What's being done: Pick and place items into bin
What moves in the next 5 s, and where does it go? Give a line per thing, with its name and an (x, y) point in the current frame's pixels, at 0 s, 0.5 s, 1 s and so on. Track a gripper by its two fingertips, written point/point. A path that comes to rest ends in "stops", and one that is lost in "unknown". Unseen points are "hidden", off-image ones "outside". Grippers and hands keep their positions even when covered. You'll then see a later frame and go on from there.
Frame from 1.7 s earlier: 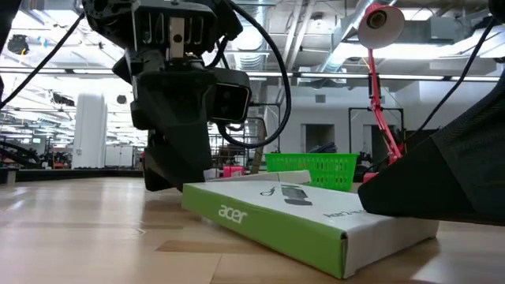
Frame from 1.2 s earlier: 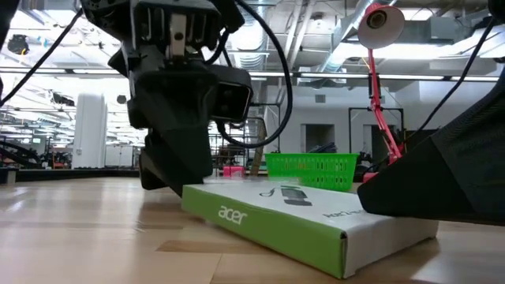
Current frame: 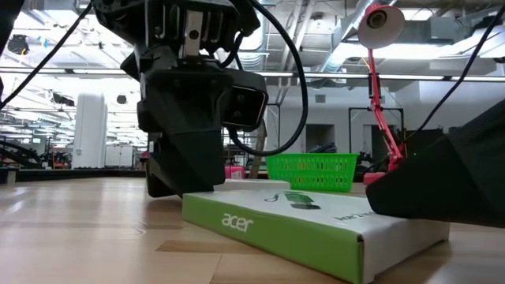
green and white Acer box: (317, 226) (324, 228) (331, 229) (398, 234) hidden hidden hidden hidden hidden hidden (431, 212)
robot's left gripper: (209, 211)/(215, 184) (207, 210)/(212, 182) (219, 202)/(224, 172) (238, 195)/(244, 167) (247, 193)/(252, 167) (240, 192)/(245, 165) (235, 190)/(239, 160) stops
robot's right gripper: outside outside outside outside outside outside outside outside outside outside (473, 222)/(473, 222)

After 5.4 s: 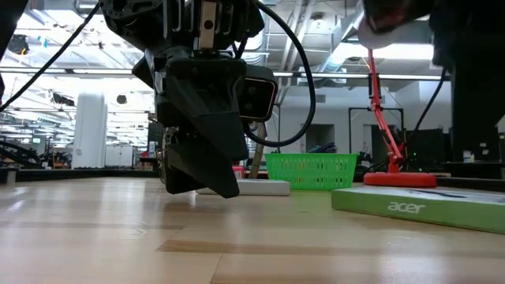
green and white Acer box: (436, 208) (436, 208) (436, 208) (436, 208) (434, 208) (433, 208) (431, 208) (446, 195) (438, 181) (443, 201) (443, 201)
robot's left gripper: (235, 189)/(240, 159) (235, 189)/(240, 159) (234, 190)/(240, 159) (223, 185)/(226, 151) (227, 187)/(231, 154) (229, 188)/(233, 156) (229, 188)/(233, 157) (226, 192)/(230, 161) (221, 199)/(224, 170) (208, 206)/(210, 178) (203, 210)/(204, 183)
robot's right gripper: (469, 154)/(469, 154) outside outside outside outside outside/(500, 210) outside outside (418, 95)/(418, 95) (400, 62)/(400, 62) (439, 96)/(420, 106)

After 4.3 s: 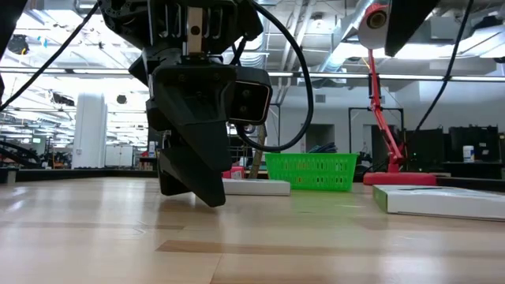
green and white Acer box: (443, 201) (443, 201) (443, 201) (442, 206) (439, 206) (438, 172) (411, 124) (358, 111) (308, 120) (313, 137) (313, 148)
robot's left gripper: (220, 199)/(223, 171) (203, 210)/(203, 182) (203, 210)/(203, 183) (201, 212)/(201, 185) (198, 213)/(198, 187) (185, 216)/(182, 190) (173, 221)/(169, 196) (162, 225)/(157, 201) (160, 226)/(154, 202) stops
robot's right gripper: (390, 56)/(390, 56) (400, 64)/(394, 71) (475, 165)/(445, 158) outside/(481, 232) (470, 273)/(470, 273) (456, 164)/(456, 164) (421, 103)/(421, 103) (353, 96)/(353, 96) (302, 102)/(302, 102) stops

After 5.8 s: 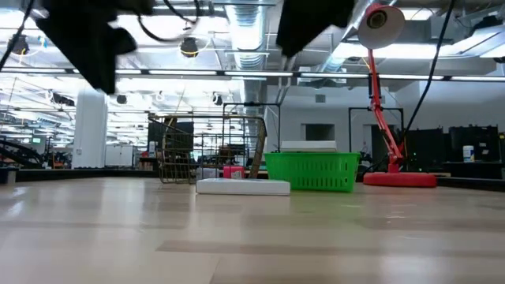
flat white box: (243, 187) (243, 187) (243, 187) (242, 187) (233, 186) (215, 185) (218, 192) (243, 162) (298, 185) (310, 193) (310, 193)
robot's left gripper: (117, 100)/(108, 95) (89, 51)/(81, 42) (86, 51)/(78, 43) (85, 52)/(79, 44) (85, 52)/(78, 44) (85, 53)/(78, 44) (73, 55)/(65, 47) (68, 51)/(58, 44) (64, 51)/(52, 44) (67, 47)/(55, 40) (75, 44)/(66, 36)
robot's right gripper: (284, 48)/(288, 57) (261, 132)/(265, 131) (261, 150)/(259, 147) (276, 190)/(271, 181) (271, 218)/(265, 209) (250, 220)/(250, 220) (264, 228)/(264, 228) (266, 158)/(266, 158) (272, 90)/(272, 90) (279, 83)/(279, 83) (321, 134)/(321, 134)

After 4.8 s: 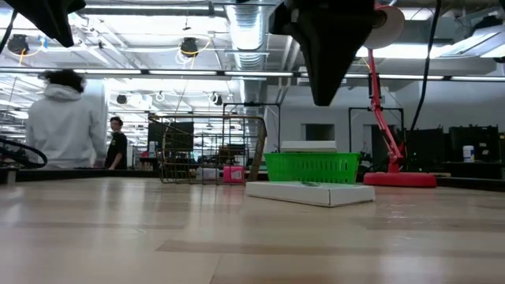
flat white box: (310, 193) (310, 193) (310, 193) (310, 193) (310, 193) (305, 192) (289, 192) (283, 195) (252, 196) stops
robot's left gripper: (68, 45)/(56, 38) (80, 38)/(74, 28) (92, 38)/(91, 28) (96, 39)/(96, 30) (97, 39)/(98, 29) (95, 40)/(95, 30) (89, 41)/(89, 30) (79, 44)/(77, 33) (67, 43)/(62, 32) (65, 42)/(59, 31) (63, 42)/(56, 31)
robot's right gripper: (320, 104)/(320, 104) (335, 165)/(335, 165) (372, 135)/(372, 135) (359, 146)/(358, 146) (373, 185)/(352, 175) (360, 208)/(338, 195) (349, 227)/(347, 226) (301, 177)/(300, 177) (258, 65)/(258, 65) (241, 64)/(242, 70) (246, 195)/(248, 178)

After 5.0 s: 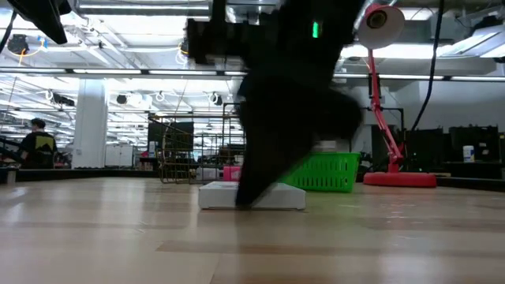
flat white box: (252, 196) (259, 195) (265, 195) (274, 179) (289, 122) (291, 84) (284, 87) (291, 99) (294, 107) (295, 111) (301, 111)
robot's left gripper: (62, 42)/(55, 31) (61, 42)/(54, 30) (61, 42)/(54, 30) (62, 42)/(55, 30) (62, 42)/(55, 31) (64, 41)/(57, 31) (64, 41)/(56, 30) (52, 38)/(43, 26) (47, 36)/(36, 22) stops
robot's right gripper: (244, 203)/(246, 185) (262, 266)/(262, 258) outside (268, 174)/(268, 174) (280, 118)/(280, 118) (278, 69)/(278, 69) (266, 71)/(266, 71) (274, 85)/(274, 85) (273, 92)/(273, 92) (272, 96)/(272, 96) (277, 96)/(278, 96)

